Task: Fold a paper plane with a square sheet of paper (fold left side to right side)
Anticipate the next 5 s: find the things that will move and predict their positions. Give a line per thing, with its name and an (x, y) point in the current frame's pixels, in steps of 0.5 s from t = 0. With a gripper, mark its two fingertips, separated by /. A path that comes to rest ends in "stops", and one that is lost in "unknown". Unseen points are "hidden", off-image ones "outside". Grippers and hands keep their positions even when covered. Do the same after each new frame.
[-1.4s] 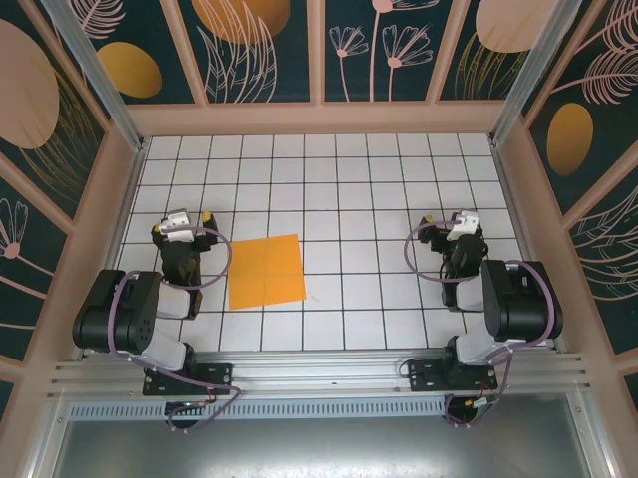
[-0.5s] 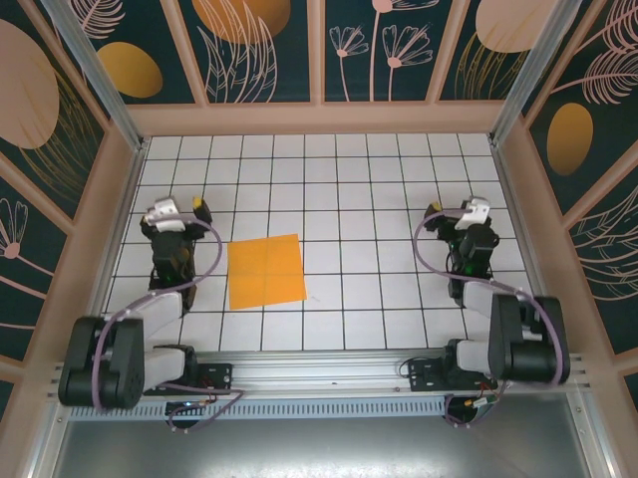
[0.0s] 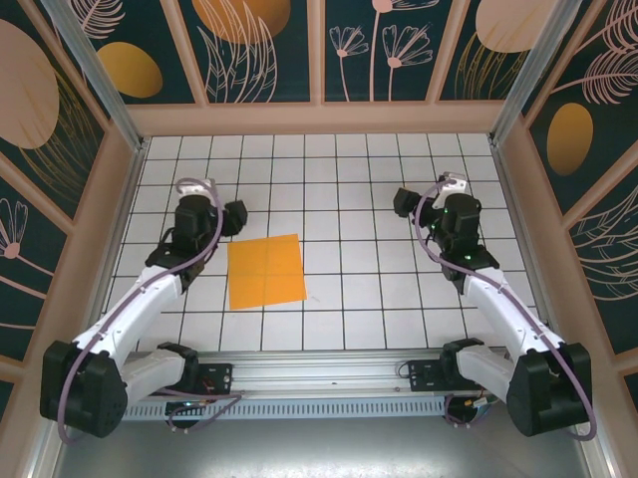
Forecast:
orange paper sheet: (266, 271) (278, 261) (289, 250) (301, 240) (307, 234) (307, 234) (310, 229) (312, 224) (315, 219) (318, 199) (315, 200)
robot's left gripper: (218, 209)/(239, 205) (254, 261)/(268, 261) (273, 259)/(285, 259) (307, 232)/(316, 231) (302, 212)/(316, 212) (281, 235)/(291, 233) (282, 242)/(288, 241) (285, 240)/(291, 239) (256, 208)/(275, 203) (267, 179)/(278, 183) (288, 185)/(289, 189)
robot's right gripper: (403, 190)/(436, 196) (396, 199)/(429, 206) (396, 199)/(430, 206) (397, 201)/(429, 208) (369, 200)/(402, 206) (326, 205)/(356, 207) (318, 212)/(344, 213) (309, 224)/(325, 224) (313, 215)/(318, 216) (320, 197)/(322, 195) (317, 202)/(317, 199)

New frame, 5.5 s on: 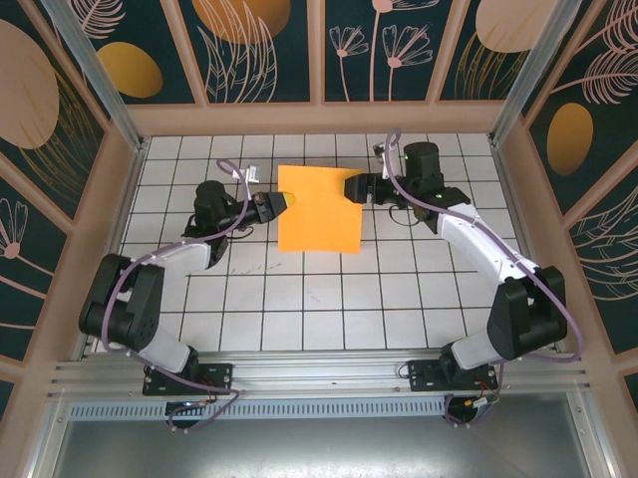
orange paper sheet: (320, 209) (313, 238) (312, 239) (319, 240) (325, 239) stops
robot's left gripper: (292, 198)/(293, 198) (292, 225)/(293, 225) (290, 226)/(293, 224) (305, 224)/(312, 218) (314, 225)/(319, 220) (315, 225)/(318, 221) (314, 224)/(318, 221) (314, 224)/(317, 221) (299, 222)/(310, 216) (309, 228)/(321, 224) (308, 233)/(320, 230)
robot's right gripper: (343, 186)/(362, 184) (348, 217)/(353, 218) (336, 237)/(339, 238) (336, 237)/(339, 238) (334, 228)/(342, 230) (325, 217)/(333, 222) (322, 225)/(330, 230) (324, 229)/(325, 230) (335, 233)/(335, 233) (339, 234)/(339, 234) (341, 230)/(351, 233)

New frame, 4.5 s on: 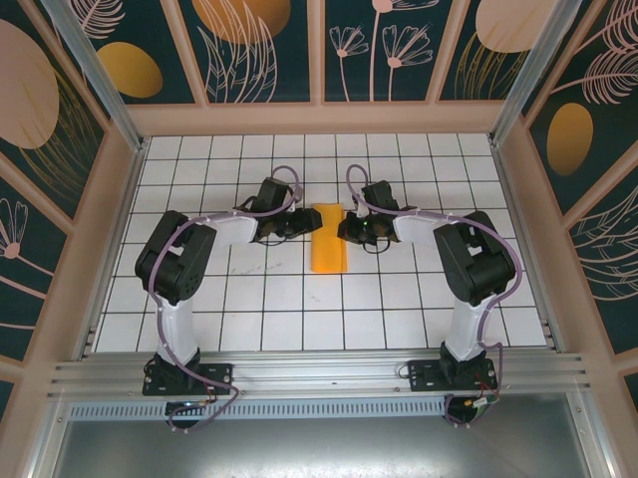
robot's left gripper: (309, 228)/(321, 224) (308, 233)/(320, 230) (308, 233)/(321, 230) (308, 233)/(323, 231) (308, 233)/(323, 231) (308, 233)/(324, 232) (308, 233)/(324, 232) (308, 233)/(324, 232) (308, 233)/(324, 232) (308, 231)/(328, 231) (324, 218)/(329, 218)
robot's right gripper: (339, 234)/(339, 234) (341, 230)/(350, 233) (357, 214)/(378, 222) (357, 213)/(378, 222) (356, 213)/(377, 222) (355, 214)/(376, 223) (355, 214)/(375, 223) (344, 227)/(353, 231) (337, 238)/(341, 241) stops

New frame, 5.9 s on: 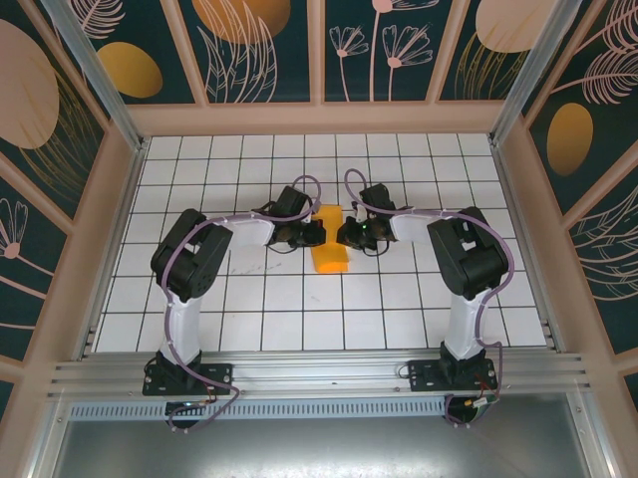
robot's left gripper: (322, 239)/(323, 239) (306, 233)/(306, 233) (322, 238)/(323, 238) (321, 241)/(322, 241) (321, 241)/(322, 241) (322, 237)/(326, 237) (324, 247)/(327, 247) (320, 258)/(321, 258) (316, 273)/(317, 273) (316, 233)/(316, 233) (318, 233)/(319, 233)
robot's right gripper: (339, 242)/(341, 242) (338, 241)/(341, 242) (338, 241)/(340, 242) (335, 232)/(337, 233) (324, 218)/(326, 219) stops

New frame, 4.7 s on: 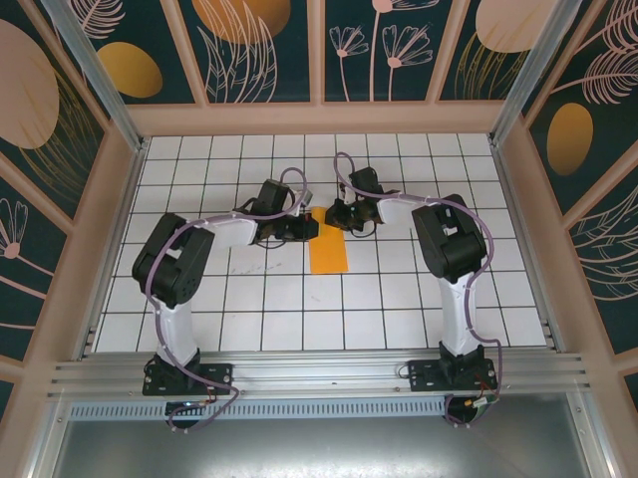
robot's left gripper: (318, 231)/(319, 231) (317, 235)/(318, 235) (317, 234)/(317, 234) (317, 234)/(317, 234) (317, 234)/(317, 234) (318, 230)/(321, 229) (319, 223)/(321, 222) (318, 219)/(319, 219) (315, 210)/(317, 209) (293, 196)/(296, 195) (316, 216)/(319, 215)
robot's right gripper: (326, 223)/(329, 224) (324, 220)/(330, 222) (328, 229)/(333, 230) (334, 249)/(338, 250) (336, 250)/(341, 250) (338, 250)/(341, 251) (339, 250)/(341, 251) (339, 251)/(341, 251) (339, 251)/(341, 251) (334, 249)/(339, 250) (341, 226)/(357, 231)

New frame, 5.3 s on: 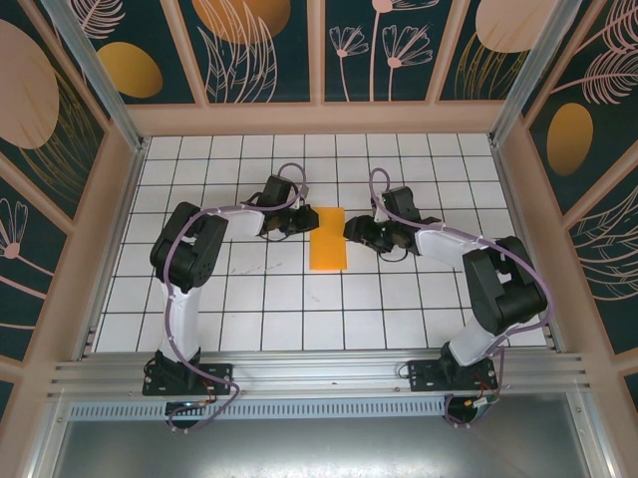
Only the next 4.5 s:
robot's left gripper: (316, 224)/(318, 223) (315, 223)/(317, 223) (313, 223)/(317, 223) (300, 217)/(317, 220) (317, 253)/(340, 267) (319, 248)/(340, 262) (331, 257)/(332, 258) (330, 248)/(331, 248) (319, 248)/(320, 248) (314, 247)/(314, 248)
robot's right gripper: (345, 233)/(360, 240) (339, 247)/(351, 254) (330, 241)/(340, 248) (330, 219)/(333, 222) (331, 219)/(331, 220) (330, 220)/(331, 221) (330, 216)/(337, 221) (360, 215)/(366, 219) (344, 254)/(344, 254) (342, 258)/(342, 258)

